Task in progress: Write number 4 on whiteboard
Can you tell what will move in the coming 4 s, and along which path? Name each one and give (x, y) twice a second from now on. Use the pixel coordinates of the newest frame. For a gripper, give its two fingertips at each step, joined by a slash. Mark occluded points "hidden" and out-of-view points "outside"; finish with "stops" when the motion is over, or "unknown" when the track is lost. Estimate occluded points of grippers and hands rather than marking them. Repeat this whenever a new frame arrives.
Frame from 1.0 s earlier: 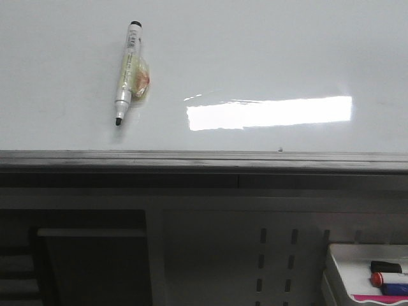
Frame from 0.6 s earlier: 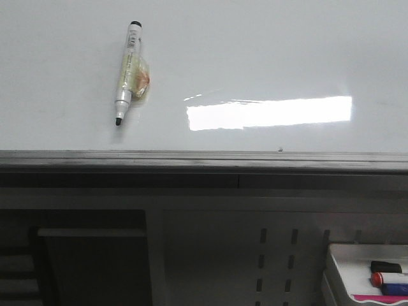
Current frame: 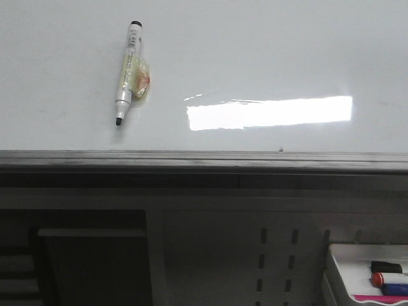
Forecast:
white marker with taped red magnet: (130, 73) (130, 73) (130, 73) (130, 73) (130, 73) (131, 78) (134, 90) (136, 103) (139, 115)
black robot gripper: outside outside outside outside outside (130, 104)/(99, 107) (118, 123)/(97, 115) (105, 142)/(94, 123) (93, 161)/(92, 131)

